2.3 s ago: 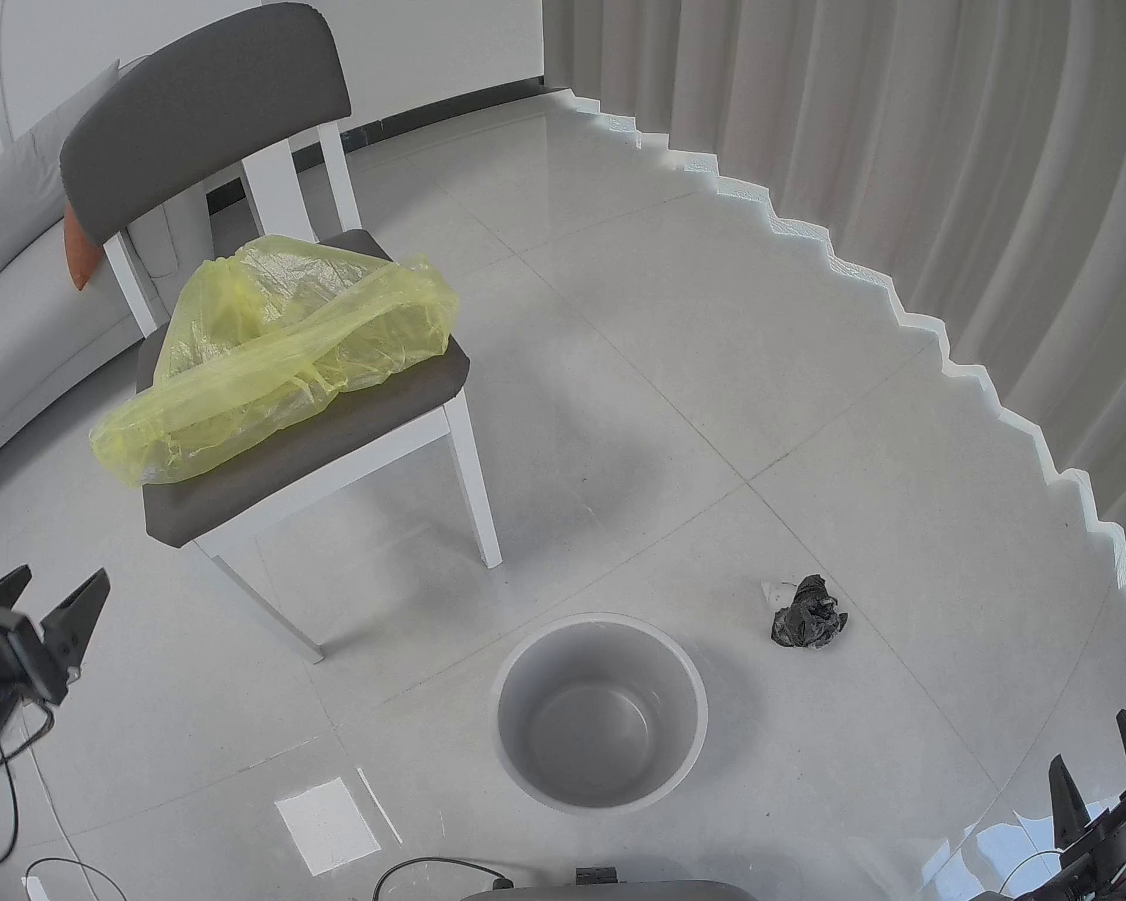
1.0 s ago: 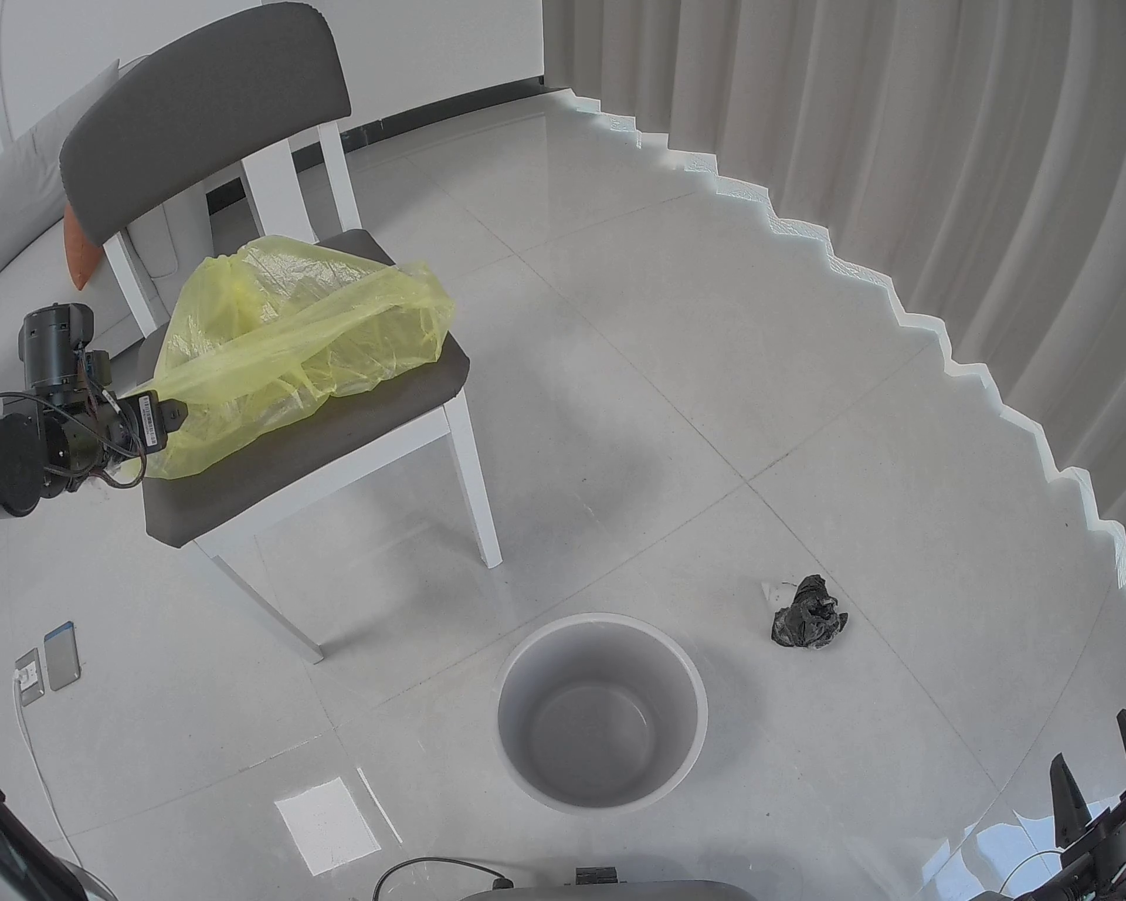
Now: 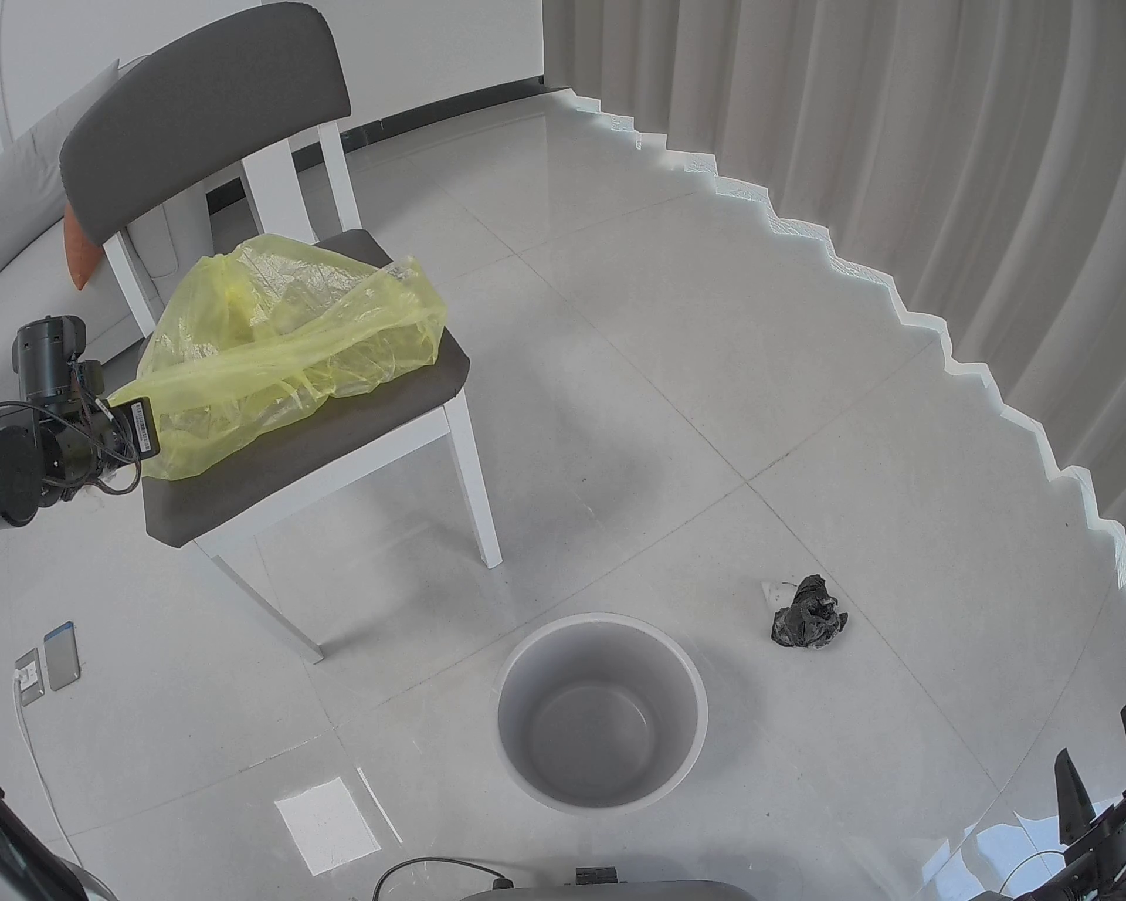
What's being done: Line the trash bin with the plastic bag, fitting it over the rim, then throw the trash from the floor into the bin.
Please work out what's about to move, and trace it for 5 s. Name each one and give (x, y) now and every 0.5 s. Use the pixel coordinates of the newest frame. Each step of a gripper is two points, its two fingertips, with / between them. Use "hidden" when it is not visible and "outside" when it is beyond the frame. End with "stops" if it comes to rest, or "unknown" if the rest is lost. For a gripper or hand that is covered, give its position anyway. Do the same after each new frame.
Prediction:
yellow plastic bag: (274, 350) (369, 391) (464, 432) (554, 449) (655, 443) (713, 431) (748, 422) (704, 474) (660, 526) (655, 632) (650, 676)
robot's left gripper: (139, 434)/(143, 433) (223, 329)/(227, 328) (368, 231)/(374, 232) (482, 437)/(488, 450) (576, 317)/(584, 329) (655, 269)/(665, 281) (696, 250)/(706, 262) (577, 248)/(586, 256) (520, 390)/(528, 393) (547, 567)/(553, 569) (525, 637)/(530, 638)
robot's right gripper: (1066, 750)/(1125, 710) outside (1113, 530)/outside (1041, 478)/(1087, 476) (954, 556)/(1005, 535) (947, 591)/(997, 561) (930, 595)/(976, 569) (941, 577)/(944, 576) (845, 560)/(849, 559) (790, 641)/(794, 640) (777, 684)/(781, 682)

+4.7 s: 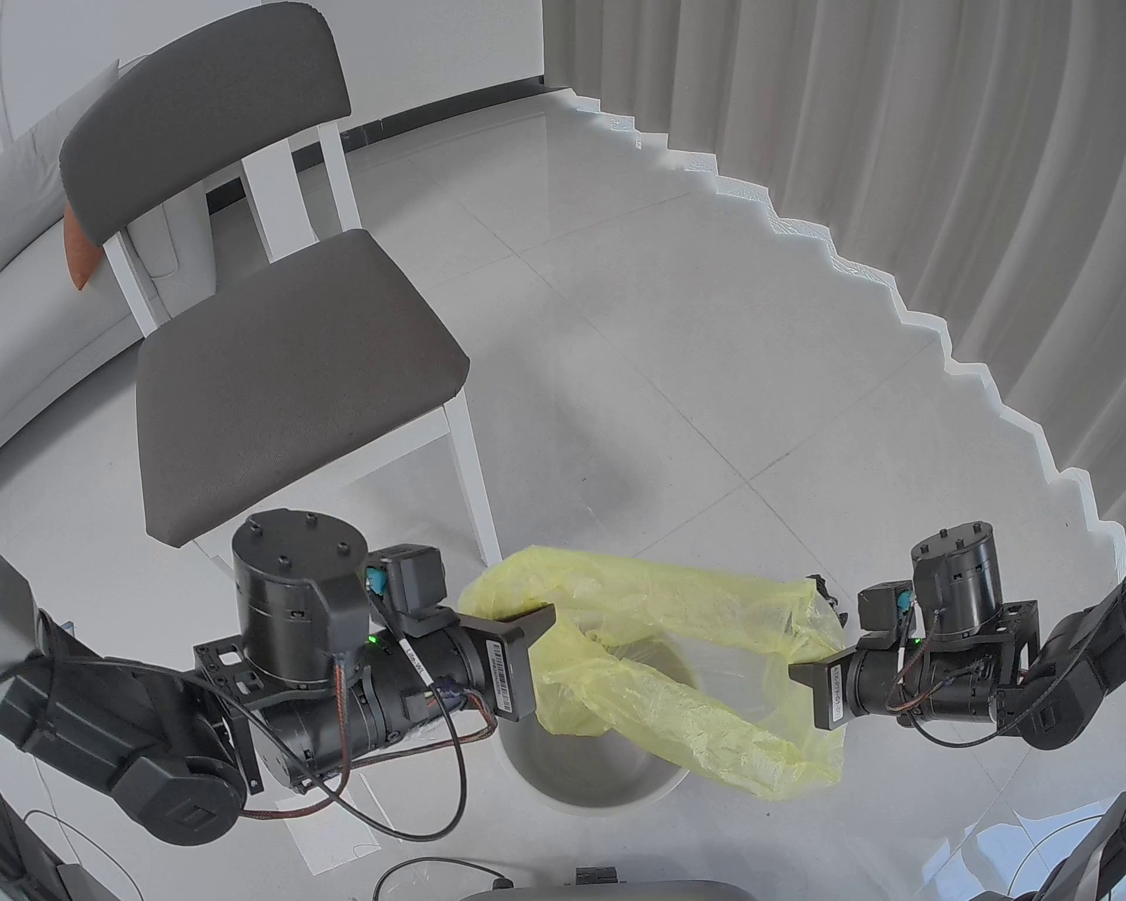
yellow plastic bag: (660, 669) (644, 681) (624, 728) (609, 729) (593, 738) (579, 754) (570, 758) (574, 746) (588, 722) (591, 760) (602, 746)
robot's left gripper: (546, 616)/(552, 617) (518, 636)/(523, 637) (498, 710)/(502, 711) (490, 710)/(494, 710) (441, 733)/(445, 733) (423, 751)/(427, 752) (404, 749)/(409, 750) (428, 719)/(432, 720) (448, 701)/(451, 702) (448, 747)/(452, 748) (473, 730)/(477, 731)
robot's right gripper: (792, 667)/(796, 666) (758, 675)/(762, 674) (758, 721)/(761, 720) (731, 729)/(735, 727) (727, 712)/(731, 711) (726, 727)/(729, 726) (717, 727)/(720, 726) (725, 728)/(729, 726) (745, 703)/(748, 702) (745, 743)/(748, 742) (733, 739)/(791, 720)

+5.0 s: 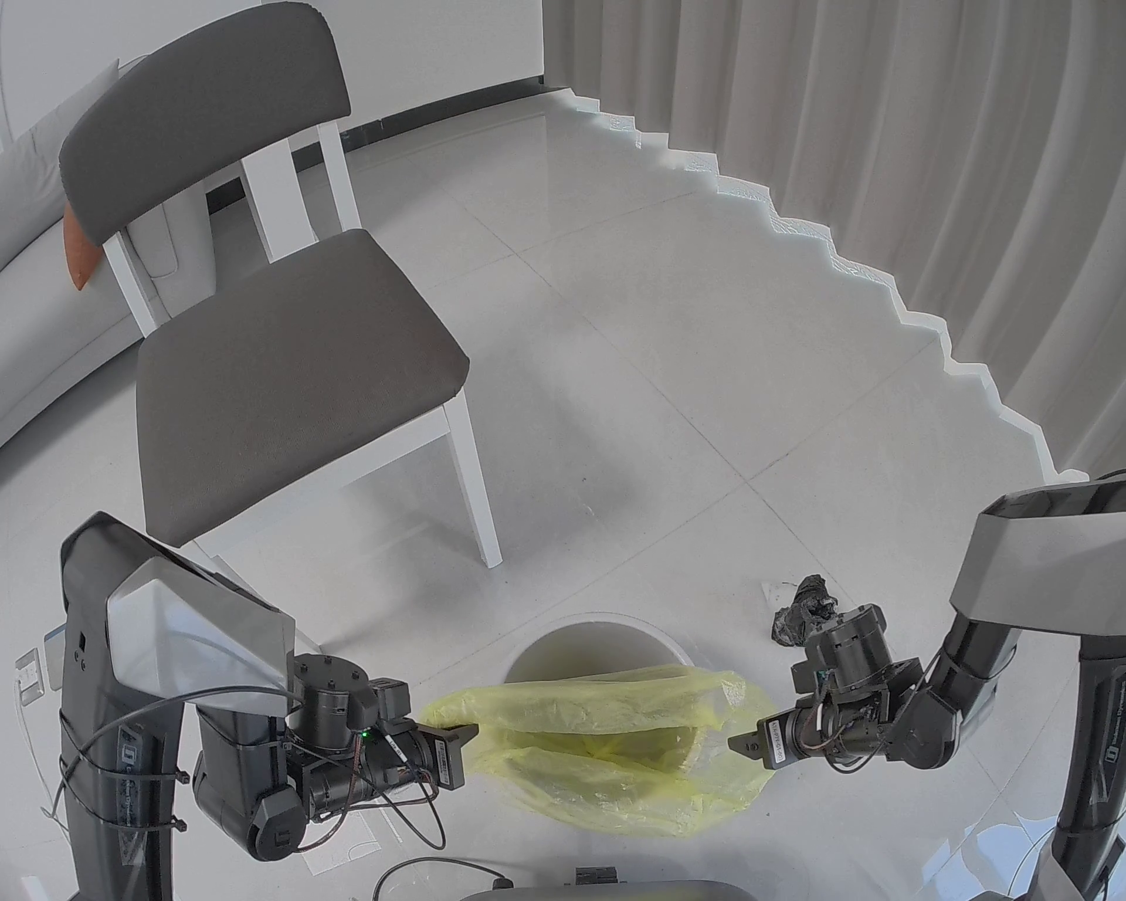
yellow plastic bag: (602, 746) (606, 752) (602, 749) (600, 743) (602, 734) (597, 723) (593, 711) (589, 702) stops
robot's left gripper: (473, 730)/(477, 731) (475, 738)/(481, 739) (435, 731)/(508, 752) (436, 727)/(510, 749) (426, 722)/(500, 741) (423, 692)/(496, 709) (431, 678)/(503, 692) (427, 676)/(499, 688) (413, 668)/(483, 676) (415, 669)/(481, 674) (429, 673)/(496, 680)
robot's right gripper: (733, 739)/(791, 720) (698, 673)/(775, 639) (608, 693)/(679, 639) (600, 708)/(663, 648) (633, 654)/(636, 651) (641, 604)/(644, 601) (623, 575)/(626, 573) (624, 581)/(631, 576) (655, 593)/(721, 553) (727, 690)/(792, 647) (698, 713)/(763, 666)

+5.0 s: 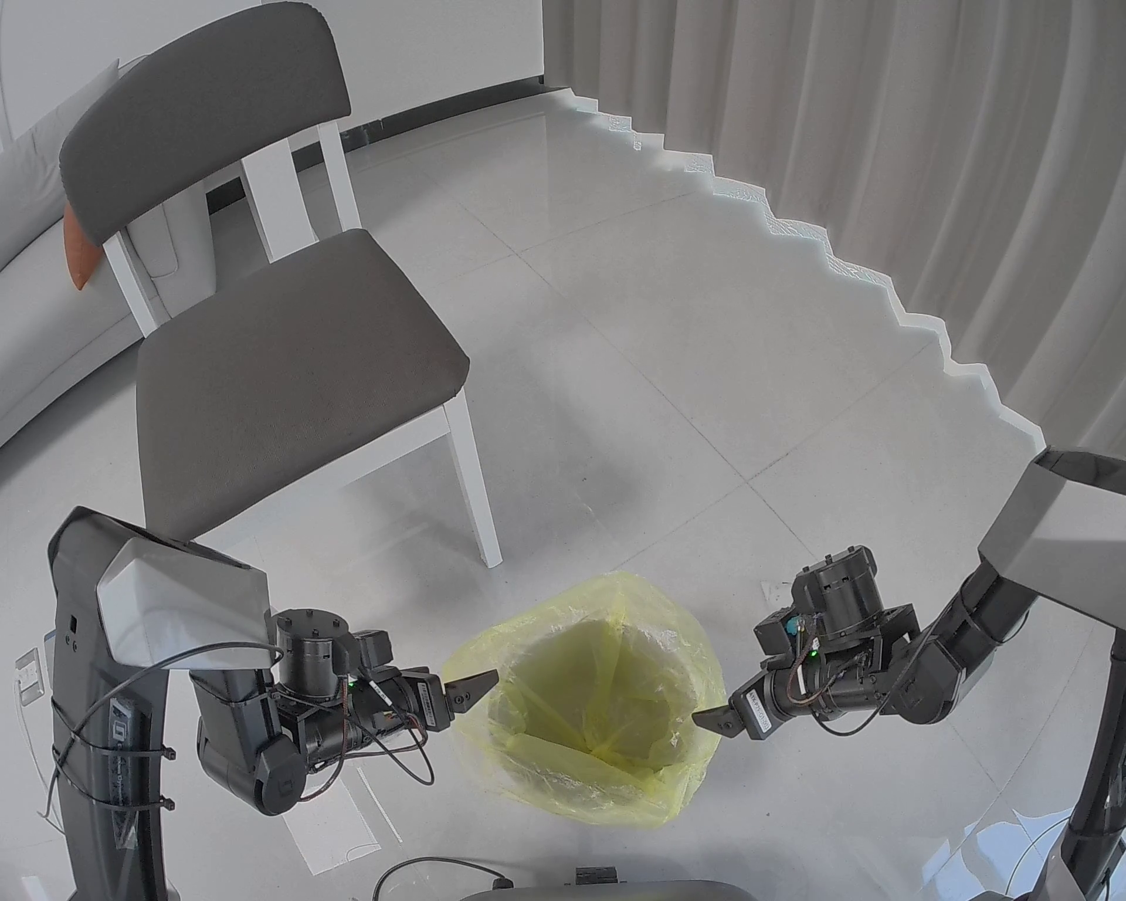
yellow plastic bag: (589, 700) (590, 700) (593, 702) (594, 709) (590, 717) (590, 721) (590, 720) (591, 719) (593, 719) (598, 722) (603, 725)
robot's left gripper: (429, 673)/(496, 680) (438, 684)/(503, 694) (476, 695)/(480, 695) (480, 709)/(483, 710) (456, 729)/(460, 730) (453, 721)/(468, 725) (414, 730)/(482, 750) (387, 703)/(458, 721) (382, 678)/(456, 697) (387, 685)/(461, 704) (395, 689)/(469, 708)
robot's right gripper: (698, 713)/(763, 666) (720, 709)/(723, 707) (726, 708)/(729, 706) (715, 715)/(718, 713) (724, 722)/(727, 720) (724, 738)/(785, 693) (660, 710)/(729, 655) (589, 764)/(655, 698) (585, 796)/(636, 736) (606, 830)/(609, 826) (599, 854)/(624, 817)

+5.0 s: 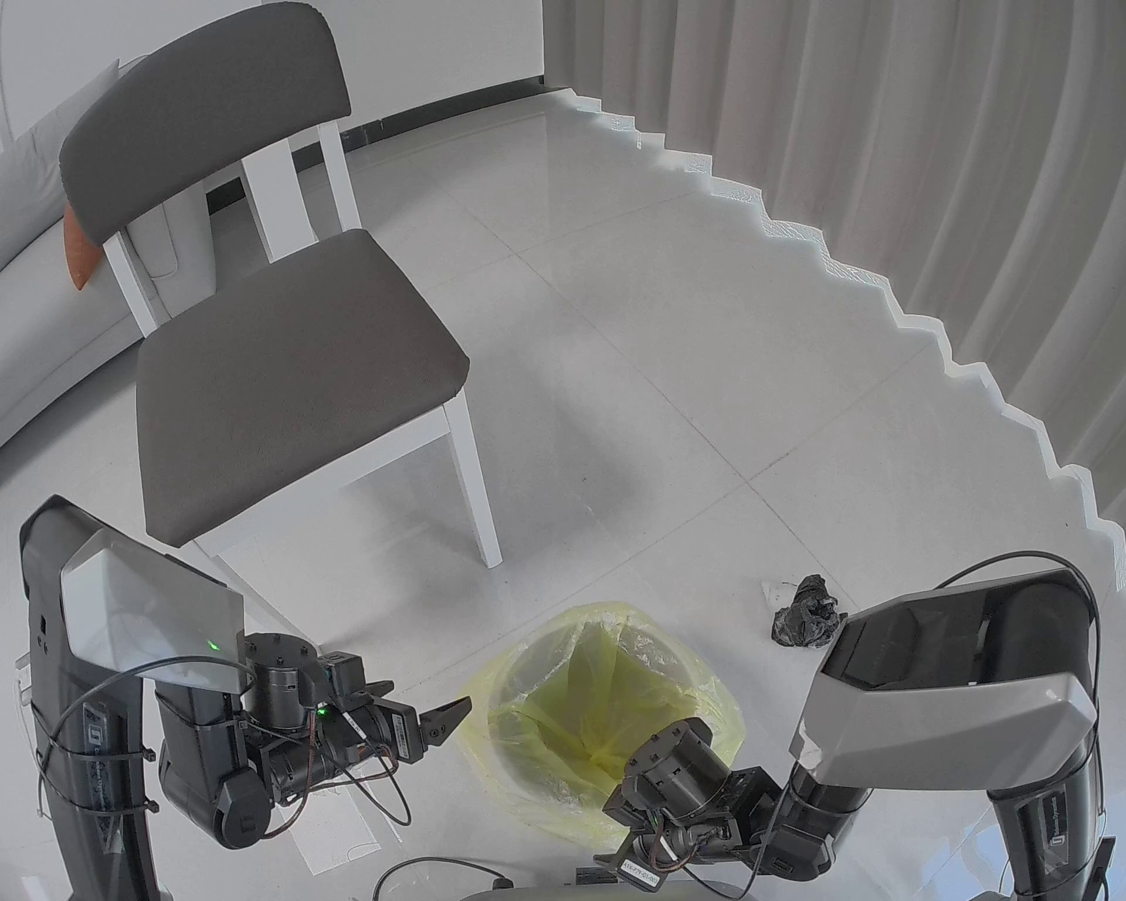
robot's left gripper: (395, 689)/(469, 708) (418, 700)/(492, 723) (451, 693)/(529, 731) (485, 693)/(562, 736) (457, 709)/(532, 757) (428, 732)/(499, 782) (453, 665)/(531, 708) (468, 683)/(542, 734) (446, 715)/(516, 769) (439, 731)/(506, 787) (416, 705)/(490, 751)
robot's right gripper: (599, 854)/(624, 817) (604, 873)/(653, 799) (645, 822)/(706, 746) (707, 765)/(773, 696) (699, 734)/(766, 673) (690, 741)/(754, 683) (677, 727)/(739, 668) (687, 750)/(741, 685) (692, 776)/(746, 708) (715, 762)/(773, 697) (785, 678)/(847, 635)

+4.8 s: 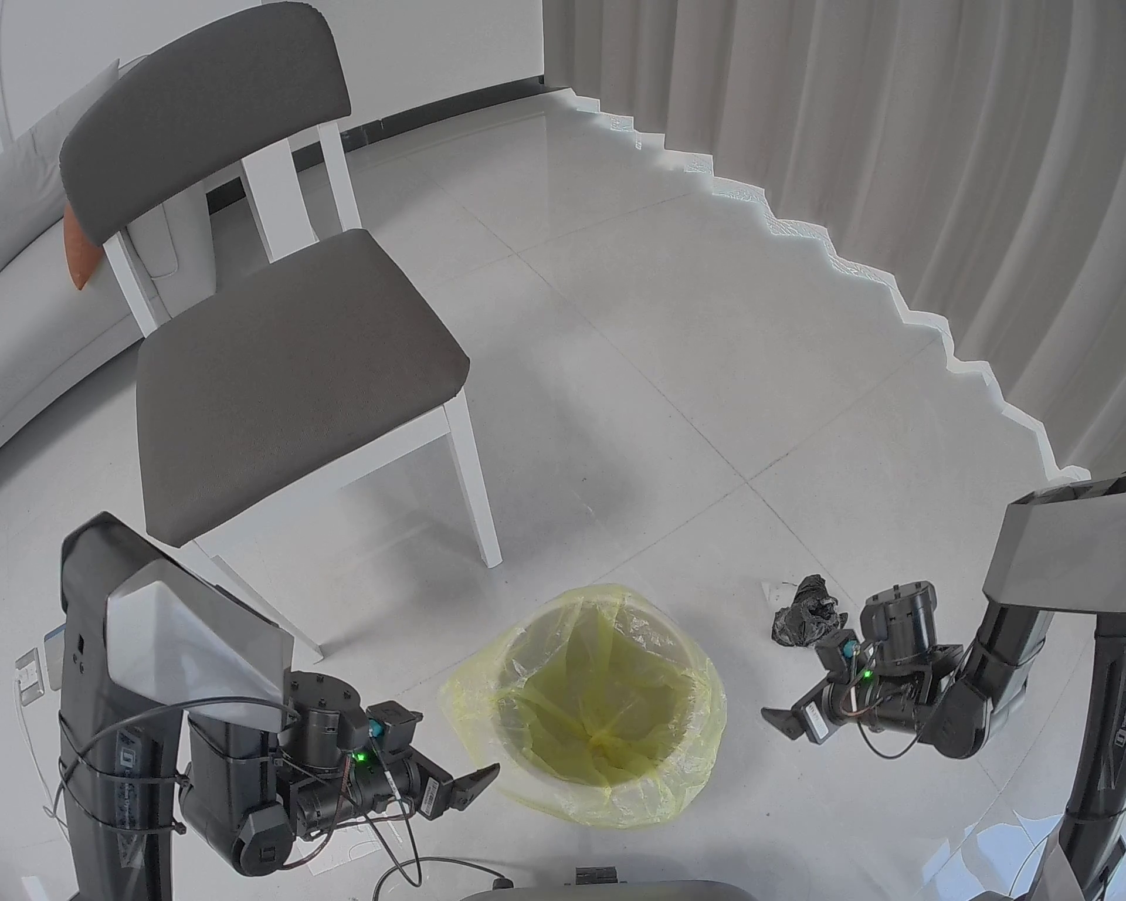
crumpled black trash: (808, 612) (808, 612) (808, 612) (808, 612) (808, 612) (808, 612) (808, 612) (806, 615) (809, 620) (833, 603) (843, 584)
robot's left gripper: (423, 722)/(495, 773) (408, 680)/(487, 723) (347, 647)/(428, 679) (275, 646)/(355, 664) (266, 645)/(346, 661) (271, 651)/(352, 668) (275, 655)/(356, 672) (275, 657)/(356, 673) (277, 656)/(357, 672) (281, 654)/(362, 668) (291, 655)/(374, 667)
robot's right gripper: (766, 709)/(828, 658) (796, 668)/(858, 629) (833, 647)/(896, 616) (808, 626)/(868, 602) (789, 606)/(847, 586) (784, 601)/(841, 582) (781, 607)/(836, 588) (791, 604)/(826, 592) (810, 599)/(813, 599) (853, 573)/(856, 572) (873, 541)/(876, 540)

